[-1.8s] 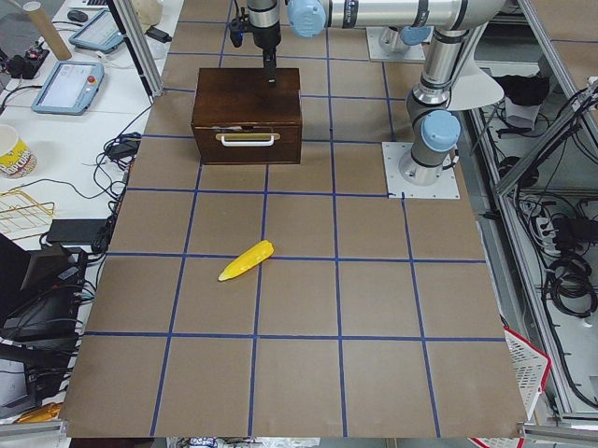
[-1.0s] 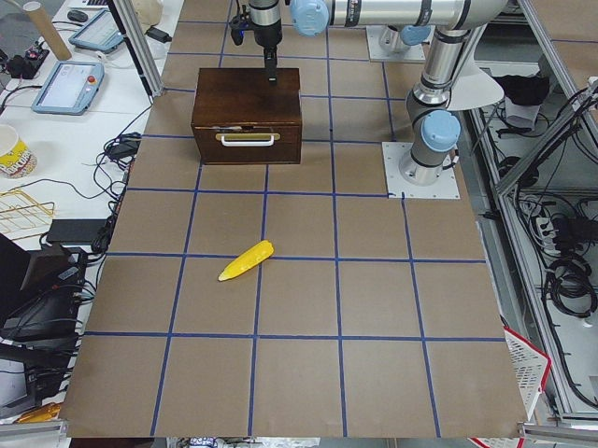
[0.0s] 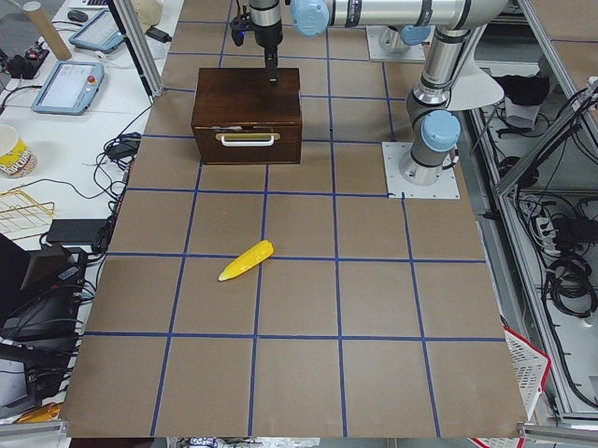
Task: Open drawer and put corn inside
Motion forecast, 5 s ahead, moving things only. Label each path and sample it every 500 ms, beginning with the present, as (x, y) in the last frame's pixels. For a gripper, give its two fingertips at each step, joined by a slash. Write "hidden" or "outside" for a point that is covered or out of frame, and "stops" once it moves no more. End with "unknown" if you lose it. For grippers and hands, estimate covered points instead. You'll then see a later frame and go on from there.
robot's left gripper: (275, 86)/(275, 67) (274, 86)/(274, 67) (271, 93)/(269, 73) (257, 108)/(254, 86) (246, 130)/(244, 104) (239, 152)/(240, 127) (240, 163)/(243, 137) (240, 165)/(241, 139) (241, 165)/(242, 140) (244, 167)/(244, 142) (245, 169)/(245, 144)

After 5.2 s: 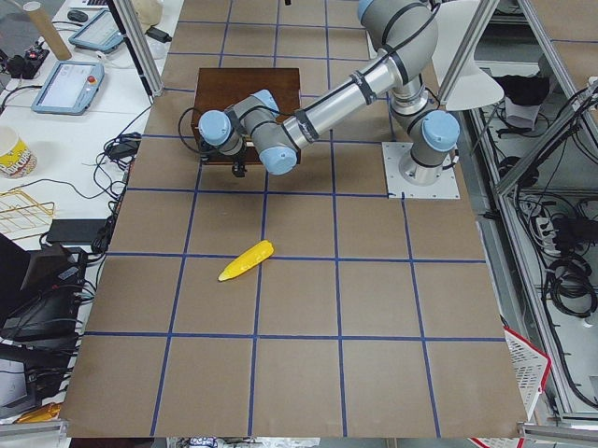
wooden drawer with white handle: (248, 141) (248, 142) (248, 143) (247, 145) (247, 147) (247, 149) (246, 153) (246, 157) (245, 161) (245, 164) (244, 167)
robot's left gripper: (245, 170)/(245, 145) (243, 172)/(243, 147) (242, 178)/(242, 152) (238, 179)/(239, 153) (237, 180)/(238, 154) (237, 187)/(239, 161) (233, 192)/(235, 166) (232, 197)/(234, 171) (231, 204)/(234, 178) (229, 208)/(232, 182) (228, 215)/(232, 188)

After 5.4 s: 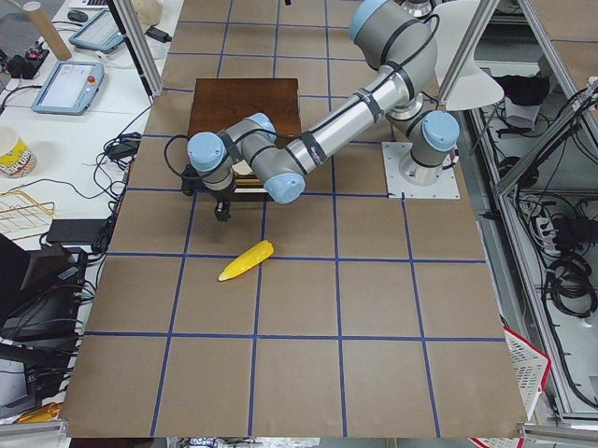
yellow corn cob: (247, 260) (247, 260) (247, 260) (247, 260) (247, 260) (247, 260) (241, 257) (233, 251) (228, 213) (223, 173) (223, 152)
robot's left gripper: (228, 215)/(232, 189) (228, 222)/(231, 195) (230, 240)/(226, 213) (241, 253)/(232, 229) (252, 262)/(241, 240) (255, 265)/(245, 247) (253, 261)/(248, 253) (240, 254)/(236, 245) (216, 216)/(216, 207) (219, 164)/(220, 157) (230, 154)/(230, 147)

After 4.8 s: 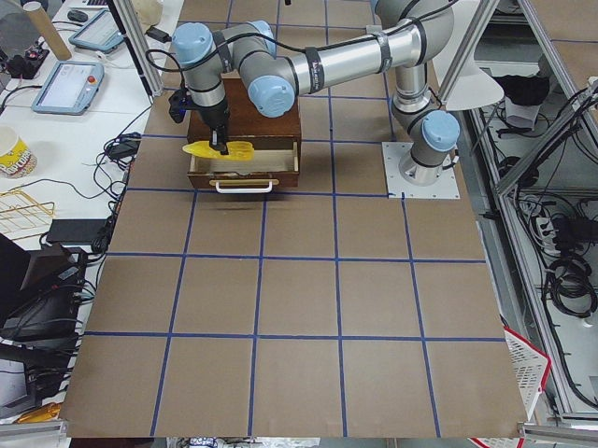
yellow corn cob: (220, 150) (229, 154) (238, 157) (244, 159) stops
robot's left gripper: (226, 154)/(227, 147) (237, 155)/(237, 149) (247, 160)/(247, 154) (247, 164)/(248, 154) (241, 160)/(243, 137) (233, 124)/(238, 102) (249, 94)/(252, 73) (269, 91)/(271, 71) (277, 94)/(279, 75) (277, 92)/(279, 73) (277, 89)/(279, 71)

